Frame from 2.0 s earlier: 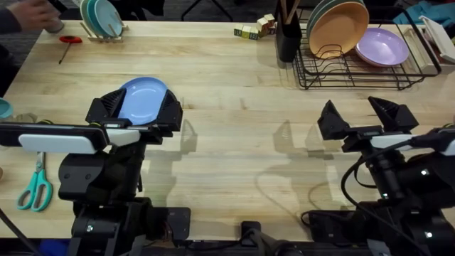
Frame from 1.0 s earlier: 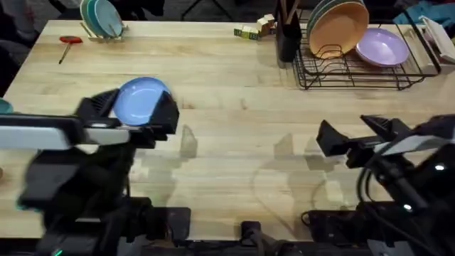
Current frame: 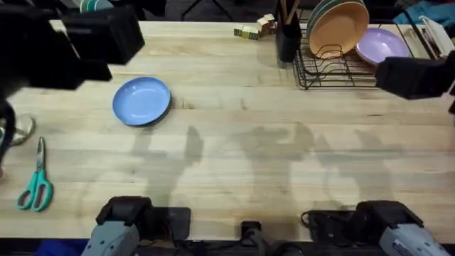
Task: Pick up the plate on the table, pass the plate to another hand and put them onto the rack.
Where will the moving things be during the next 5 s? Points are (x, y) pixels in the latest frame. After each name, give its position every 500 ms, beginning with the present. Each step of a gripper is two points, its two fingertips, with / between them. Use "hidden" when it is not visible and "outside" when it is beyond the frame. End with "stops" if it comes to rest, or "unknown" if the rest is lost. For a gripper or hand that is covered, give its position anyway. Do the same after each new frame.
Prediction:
blue plate: (141, 101) (141, 101) (141, 101) (141, 101) (141, 101) (140, 101) (137, 101) (142, 100) (161, 88) (182, 67) (203, 49)
robot's left gripper: (52, 10)/(122, 13) (67, 9)/(132, 13) (67, 40)/(122, 39) (65, 80)/(105, 66) (84, 95)/(116, 80) (95, 111)/(123, 97) (100, 111)/(120, 101) (114, 103)/(115, 103) (135, 87)/(135, 87) (156, 57)/(156, 57) (173, 42)/(173, 42)
robot's right gripper: (382, 61)/(436, 59) (378, 61)/(429, 63) (377, 65)/(426, 68) (377, 65)/(426, 68) (377, 65)/(426, 68) (377, 65)/(426, 68) (377, 65)/(426, 68) (377, 65)/(426, 68) (377, 65)/(426, 68) (377, 65)/(426, 68) (374, 61)/(418, 70)

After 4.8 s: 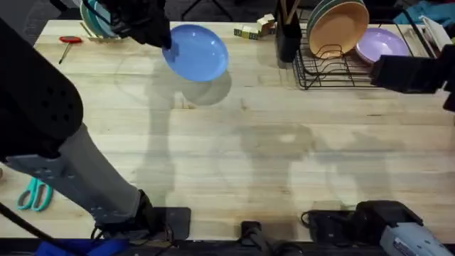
blue plate: (195, 53) (215, 43) (240, 46) (251, 52) (251, 52) (252, 52) (248, 51) (250, 49) (266, 40) (331, 11) (381, 2)
robot's left gripper: (167, 44)/(167, 44) (185, 31)/(185, 31) (209, 28)/(209, 28) (221, 32)/(221, 32) (221, 32)/(221, 32) (221, 32)/(221, 31) (218, 31)/(218, 31) (206, 29)/(241, 22) outside outside outside
robot's right gripper: (375, 64)/(424, 68) (364, 46)/(399, 64) (325, 35)/(353, 52) (295, 46)/(324, 58) (279, 48)/(307, 60) (272, 52)/(288, 58) (279, 55)/(279, 55) (279, 52)/(279, 52) (291, 36)/(291, 36) outside outside

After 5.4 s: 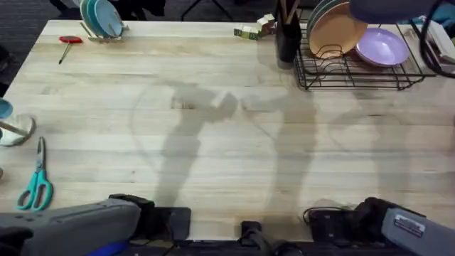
blue plate: (390, 1) (375, 9) (347, 27) (339, 33) (345, 25) (352, 20) (354, 27) (357, 34) (350, 44) (344, 49) (344, 49)
robot's right gripper: outside outside (359, 7)/(359, 7) (357, 12)/(357, 12) (365, 3)/(365, 3) outside outside (390, 3)/(390, 3) (364, 24)/(364, 24) (360, 27)/(360, 27) (348, 52)/(367, 17)

